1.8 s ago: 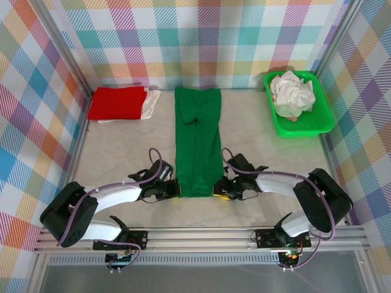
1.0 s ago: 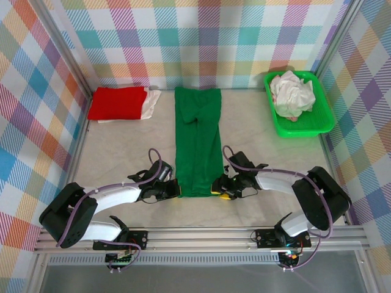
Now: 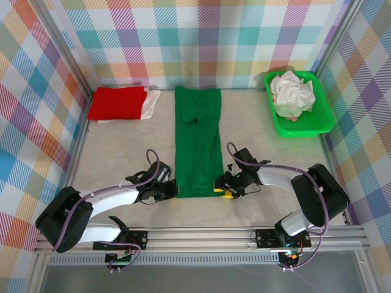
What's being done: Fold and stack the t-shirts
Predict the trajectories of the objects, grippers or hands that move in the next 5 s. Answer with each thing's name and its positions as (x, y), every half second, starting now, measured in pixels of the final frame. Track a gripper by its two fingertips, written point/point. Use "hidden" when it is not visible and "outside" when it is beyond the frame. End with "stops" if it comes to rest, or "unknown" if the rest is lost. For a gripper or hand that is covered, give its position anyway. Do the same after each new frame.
green t-shirt: (199, 142) (198, 142) (198, 142) (197, 139) (197, 137) (197, 134) (197, 131) stops
robot's left gripper: (177, 193)/(177, 193) (177, 192)/(177, 192) (176, 190)/(176, 190) (171, 200)/(171, 200) (171, 179)/(172, 179) (171, 142)/(172, 142) (173, 131)/(173, 131) (171, 121)/(179, 119) (179, 138)/(185, 137) (185, 116)/(190, 116) (173, 120)/(177, 120)
robot's right gripper: (215, 190)/(222, 194) (218, 190)/(223, 193) (220, 189)/(220, 189) (220, 204)/(220, 204) (220, 180)/(220, 180) (217, 147)/(217, 147) (218, 137)/(218, 137) (216, 120)/(222, 123) (204, 142)/(207, 144) (204, 122)/(207, 123) (210, 126)/(213, 127)

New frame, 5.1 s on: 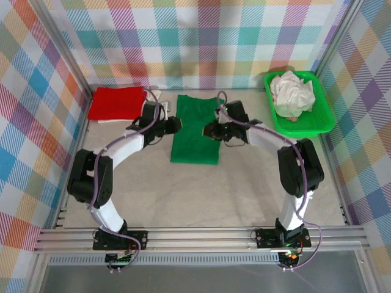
green t-shirt: (197, 130) (197, 130) (195, 134) (194, 134) (194, 134) (194, 134) (195, 134) (195, 134) (195, 141) (195, 159) (194, 146)
robot's left gripper: (177, 124)/(180, 124) (177, 159)/(177, 159) (171, 156)/(174, 155) (168, 163)/(173, 160) (166, 167)/(171, 164) (168, 167)/(173, 164) (177, 163)/(177, 163) (178, 164)/(178, 164) (170, 175)/(170, 175) (168, 192)/(169, 192) (166, 154)/(166, 154)
robot's right gripper: (204, 133)/(205, 134) (204, 167)/(205, 167) (205, 153)/(208, 154) (210, 158)/(217, 161) (210, 159)/(217, 162) (210, 161)/(217, 164) (209, 163)/(216, 166) (212, 164)/(213, 165) (217, 169)/(217, 169) (221, 191)/(221, 191) (217, 148)/(217, 148)

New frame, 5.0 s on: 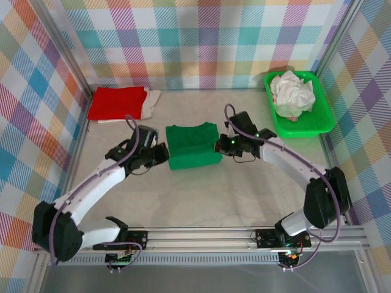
green t-shirt: (194, 146) (194, 142) (194, 138) (194, 137) (196, 145) (198, 150) (199, 150) (200, 150) (200, 143) (174, 120) (149, 94)
robot's left gripper: (166, 155)/(166, 155) (167, 135)/(167, 134) (163, 117)/(170, 115) (181, 143)/(184, 142) (173, 159)/(176, 158) (163, 143)/(174, 139) (164, 149)/(174, 144) (175, 154)/(182, 151) (181, 146)/(181, 145) (164, 107)/(164, 107) (141, 82)/(141, 82)
robot's right gripper: (217, 149)/(217, 149) (214, 131)/(214, 131) (212, 106)/(219, 110) (203, 136)/(206, 136) (206, 154)/(209, 155) (209, 141)/(216, 145) (216, 135)/(224, 140) (218, 138)/(227, 143) (217, 137)/(226, 142) (196, 132)/(203, 134) (189, 125)/(198, 127)

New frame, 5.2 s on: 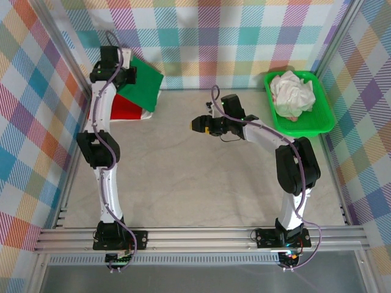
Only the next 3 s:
green t-shirt: (139, 83) (125, 93) (122, 98) stops
robot's left gripper: (132, 74)/(132, 74) (106, 85)/(109, 84) (73, 69)/(96, 64) (115, 130)/(137, 126) (116, 148)/(137, 144) (125, 149)/(145, 148) (125, 144)/(145, 143)
robot's right gripper: (190, 128)/(199, 130) (193, 132)/(203, 134) (205, 122)/(222, 122) (250, 129)/(273, 130) (264, 144)/(286, 147) (257, 147)/(277, 147) (257, 138)/(277, 138)

